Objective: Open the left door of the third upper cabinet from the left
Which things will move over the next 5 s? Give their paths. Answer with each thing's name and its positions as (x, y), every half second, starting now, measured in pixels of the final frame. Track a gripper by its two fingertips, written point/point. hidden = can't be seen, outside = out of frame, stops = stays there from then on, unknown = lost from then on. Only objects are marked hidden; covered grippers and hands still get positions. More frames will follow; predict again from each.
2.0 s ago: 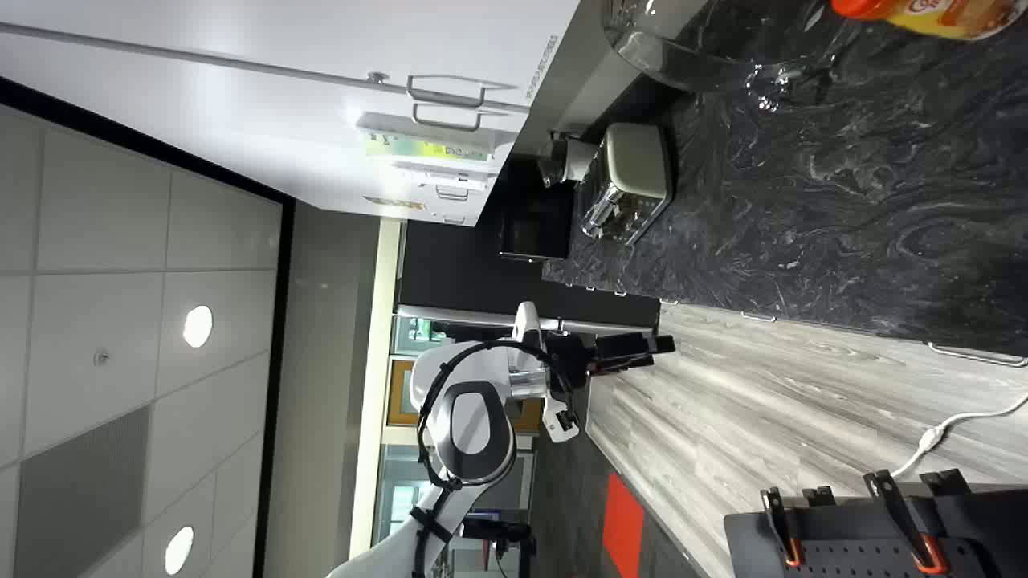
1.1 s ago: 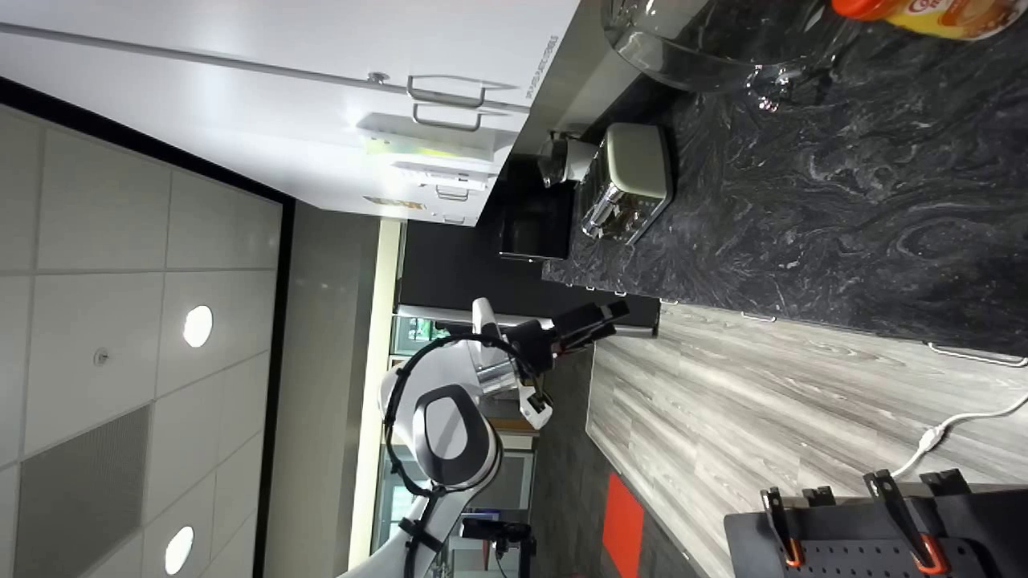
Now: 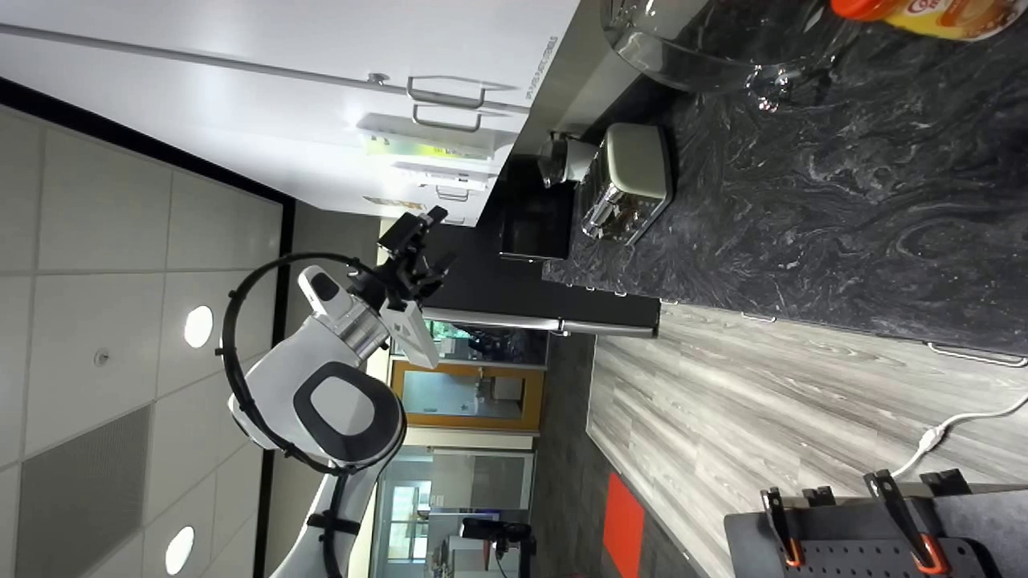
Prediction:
gripper: (442, 210)/(453, 250) (441, 207)/(452, 247) (424, 180)/(436, 222) (413, 145)/(424, 195) (423, 128)/(433, 179) (433, 124)/(443, 175) (433, 116)/(443, 167) (437, 112)/(445, 163) (449, 123)/(455, 173) (449, 128)/(453, 178) (448, 138)/(454, 188)

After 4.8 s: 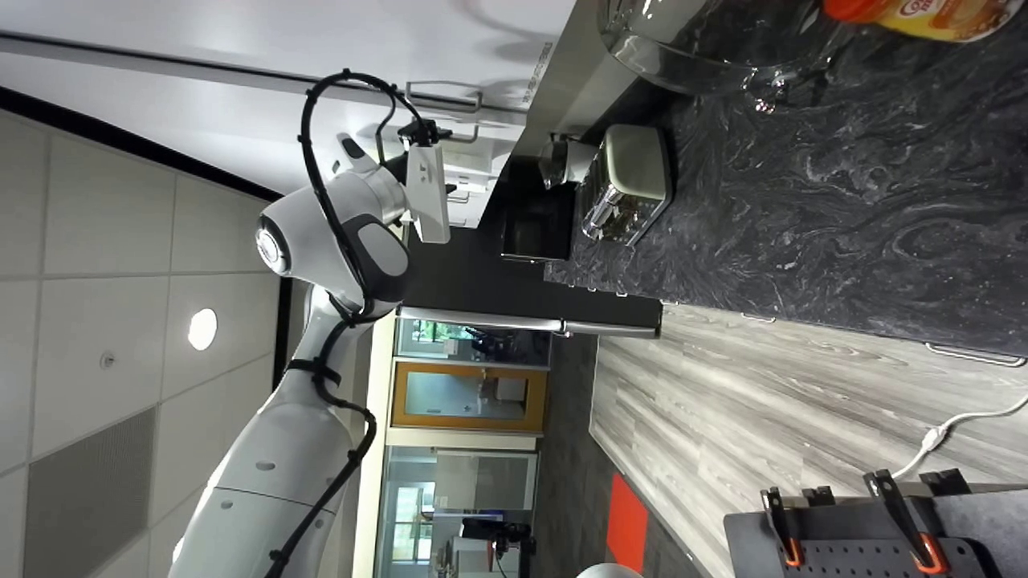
white cabinet door: (273, 109) (272, 118) (271, 127) (270, 132) (270, 135) (270, 139) (270, 145) (270, 155) (271, 172) (274, 189) (277, 199)
gripper: (448, 133)/(454, 183) (449, 151)/(455, 199) (447, 165)/(456, 212) (446, 168)/(460, 209) (446, 169)/(462, 207) (445, 177)/(463, 214) (443, 188)/(464, 223) (441, 207)/(463, 240) (438, 241)/(463, 270) (438, 278)/(465, 302) (437, 289)/(467, 305)

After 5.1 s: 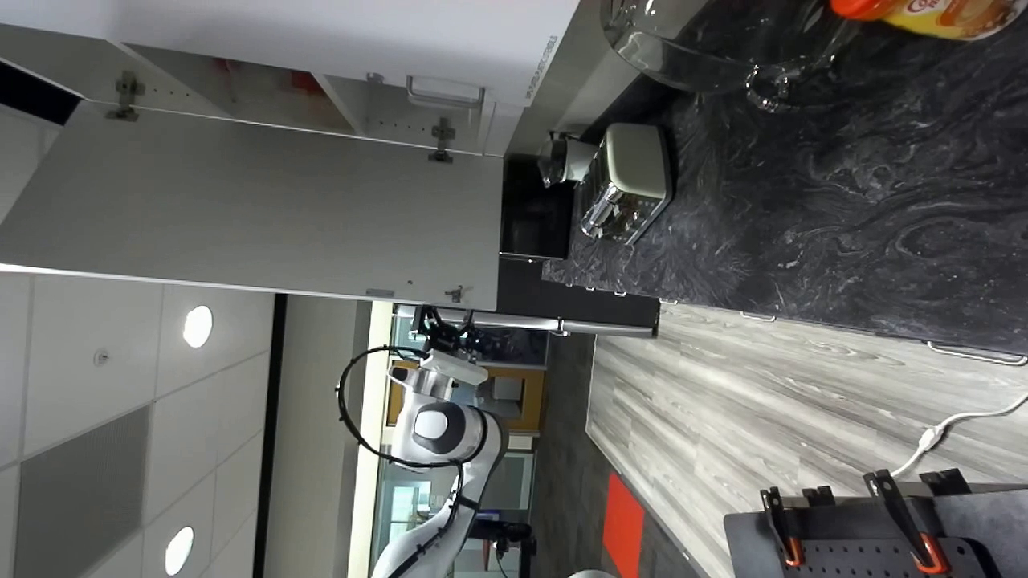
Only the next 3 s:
gripper: (437, 292)/(468, 307) (439, 304)/(471, 317) (446, 355)/(476, 370) (417, 346)/(449, 360) (383, 327)/(414, 345) (393, 313)/(416, 337) (397, 313)/(418, 338)

